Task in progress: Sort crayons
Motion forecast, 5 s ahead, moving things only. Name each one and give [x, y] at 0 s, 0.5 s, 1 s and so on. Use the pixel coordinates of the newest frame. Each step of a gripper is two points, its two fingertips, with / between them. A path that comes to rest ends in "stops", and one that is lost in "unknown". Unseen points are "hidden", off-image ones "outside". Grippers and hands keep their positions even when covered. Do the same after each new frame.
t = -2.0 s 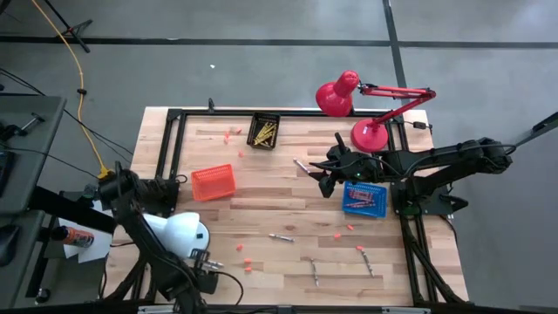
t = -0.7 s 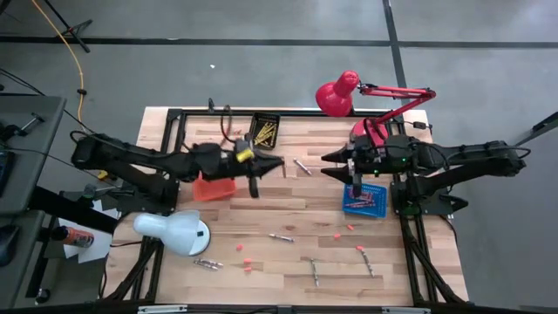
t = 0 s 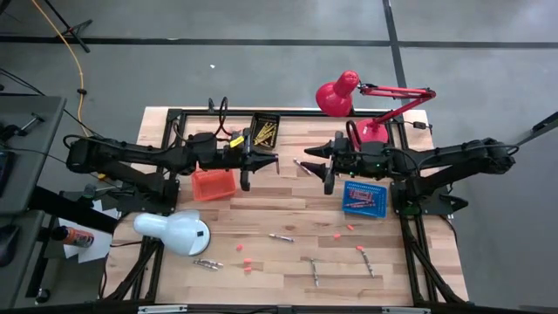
purple crayon: [277, 164] [299, 163] [354, 184] [362, 193] stops
robot's left gripper: [278, 157]/[278, 157] [298, 157]/[298, 157] [358, 183]/[358, 183] [364, 185]/[364, 187] [362, 173]/[362, 181] [328, 146]/[327, 152] [280, 143]/[279, 150] [263, 143]/[264, 150] [262, 140]/[263, 147] stops
robot's right gripper: [301, 162]/[305, 151] [314, 149]/[317, 138] [322, 145]/[325, 134] [322, 145]/[324, 134] [322, 145]/[324, 134] [322, 145]/[325, 134] [317, 148]/[320, 136] [309, 153]/[312, 141] [297, 167]/[303, 159] [301, 168]/[309, 163] [304, 172]/[309, 167]

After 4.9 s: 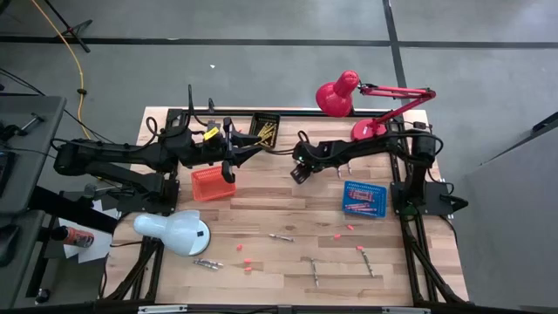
silver drill bit: [303, 167] hidden hidden [294, 151] [289, 153] [266, 174] [231, 180] [216, 178] stops
robot's left gripper: [262, 139]/[262, 146] [257, 129]/[258, 136] [255, 126]/[257, 133] [264, 140]/[266, 146] [265, 141]/[267, 147] [263, 130]/[264, 136] [261, 126]/[262, 133] [261, 126]/[262, 133] [261, 126]/[262, 133] [260, 125]/[261, 132] [262, 130]/[264, 137]
robot's right gripper: [302, 172]/[309, 166] [309, 176]/[309, 175] [314, 176]/[314, 176] [292, 150]/[292, 150] [291, 151]/[291, 151] [272, 179]/[272, 179] [229, 182]/[229, 182] [219, 184]/[219, 182] [224, 181]/[224, 174] [283, 198]/[281, 193] [287, 176]/[287, 170]

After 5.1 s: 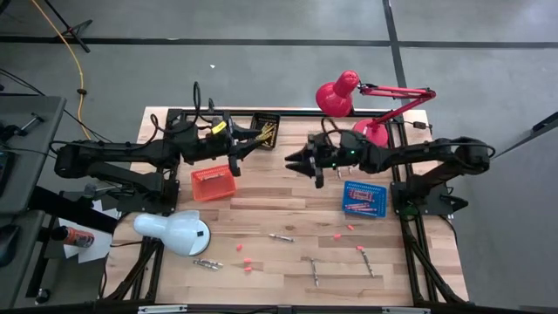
silver drill bit: [281, 237] [281, 237] [281, 237] [281, 237] [281, 237] [281, 237] [281, 237] [281, 237] hidden hidden [300, 177]
robot's left gripper: [263, 132]/[264, 139] [263, 134]/[264, 141] [263, 134]/[264, 141] [263, 134]/[264, 141] [263, 134]/[264, 141] [263, 133]/[265, 141] [264, 136]/[265, 143] [264, 137]/[265, 142] [264, 136]/[265, 142] [263, 132]/[264, 139] [265, 144]/[266, 150]
robot's right gripper: [286, 166]/[285, 160] [282, 157]/[281, 154] [282, 158]/[281, 155] [281, 168]/[281, 165] [299, 216]/[299, 208] [289, 239]/[288, 227] [286, 245]/[287, 234] [289, 239]/[289, 237] [295, 235]/[295, 235] [321, 215]/[321, 215] [299, 178]/[299, 178]

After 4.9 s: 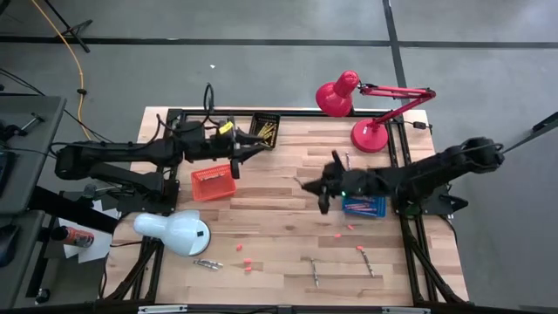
silver drill bit: [301, 184] [296, 150] [288, 160] [273, 173] [233, 179] [218, 180] stops
robot's left gripper: [264, 140]/[265, 146] [263, 145]/[264, 149] [264, 144]/[264, 149] [258, 134]/[258, 139] [252, 129]/[252, 134] [251, 129]/[251, 134] [249, 126]/[248, 131] [246, 126]/[246, 131] [260, 137]/[261, 142] [263, 148]/[263, 153] [263, 148]/[264, 153]
robot's right gripper: [303, 187]/[303, 187] [296, 152]/[296, 152] [296, 153]/[296, 153] [277, 175]/[277, 175] [226, 181]/[226, 181] [218, 184]/[218, 181] [227, 176]/[228, 168] [284, 201]/[282, 194] [294, 201]/[294, 194] [273, 170]/[274, 159] [273, 167]/[274, 156]

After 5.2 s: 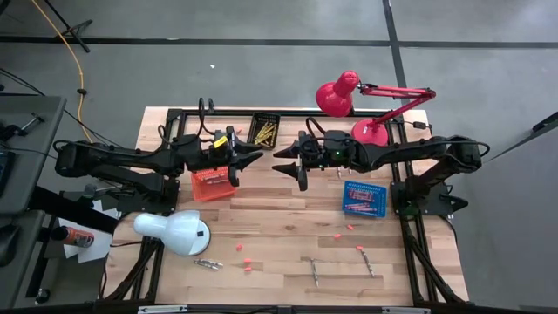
white desk lamp: [174, 233] [174, 233] [174, 233] [174, 233] [174, 233] [174, 233] [174, 233] [173, 234] [174, 230] [172, 222] [172, 219]
robot's left gripper: [263, 148]/[264, 153] [265, 147]/[265, 151] [277, 184]/[276, 191] [282, 248]/[279, 255] [254, 279]/[249, 284] [247, 277]/[243, 282] [236, 279]/[232, 284] [235, 279]/[232, 284] [229, 268]/[227, 274] [223, 263]/[220, 269] [220, 264]/[218, 269]
robot's right gripper: [273, 167]/[274, 156] [280, 159]/[281, 149] [308, 157]/[309, 146] [324, 171]/[326, 161] [316, 187]/[318, 180] [318, 198]/[320, 191] [321, 206]/[324, 198] stops

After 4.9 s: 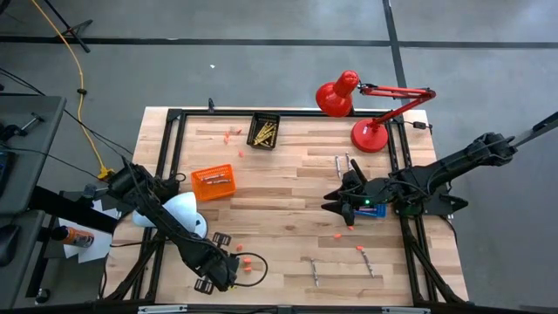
silver drill bit: hidden hidden hidden hidden hidden hidden [279, 191] [277, 174] [274, 167] [263, 163] hidden
robot's left gripper: [220, 264]/[218, 269] [222, 262]/[221, 268] [221, 263]/[220, 265] [223, 263]/[223, 263] [239, 257]/[239, 257] [275, 232]/[275, 232] [278, 179]/[278, 179] [272, 166]/[272, 166] [272, 158]/[272, 158] [257, 161]/[257, 161] [222, 170]/[222, 170]
robot's right gripper: [322, 206]/[324, 198] [322, 204]/[325, 196] [322, 204]/[325, 196] [323, 204]/[325, 196] [323, 204]/[325, 196] [321, 204]/[324, 196] [317, 197]/[319, 189] [315, 190]/[317, 181] [312, 175]/[314, 165] [312, 153]/[315, 145] [313, 151]/[316, 144]

